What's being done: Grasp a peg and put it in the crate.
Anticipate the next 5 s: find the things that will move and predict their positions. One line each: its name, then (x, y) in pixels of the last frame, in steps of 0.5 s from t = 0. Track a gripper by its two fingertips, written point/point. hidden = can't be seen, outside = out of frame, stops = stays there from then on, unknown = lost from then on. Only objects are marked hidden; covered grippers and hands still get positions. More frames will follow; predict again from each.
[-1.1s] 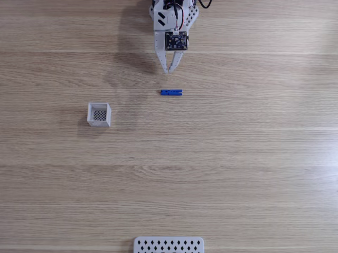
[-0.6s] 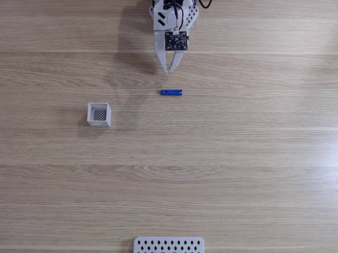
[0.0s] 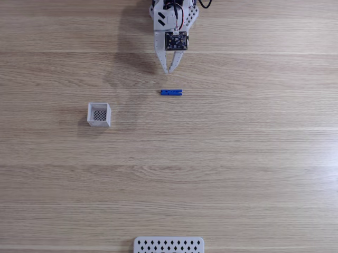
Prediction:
gripper: (168, 71)/(168, 71) (168, 71)/(168, 71) (168, 71)/(168, 71) (168, 71)/(168, 71) (168, 70)/(168, 70) (169, 68)/(169, 68) (170, 91)/(170, 91) (171, 89)/(171, 105) (168, 82)/(167, 96) (171, 86)/(171, 99) (174, 87)/(175, 89)

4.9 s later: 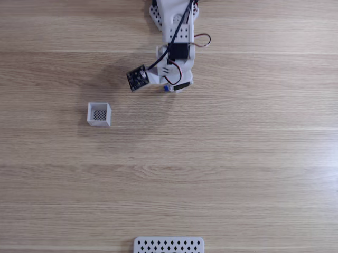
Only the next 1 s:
blue clothes peg: (174, 85) (134, 97) (93, 109)
gripper: (176, 84)/(176, 87) (111, 117)/(114, 118) (85, 113)/(87, 115)

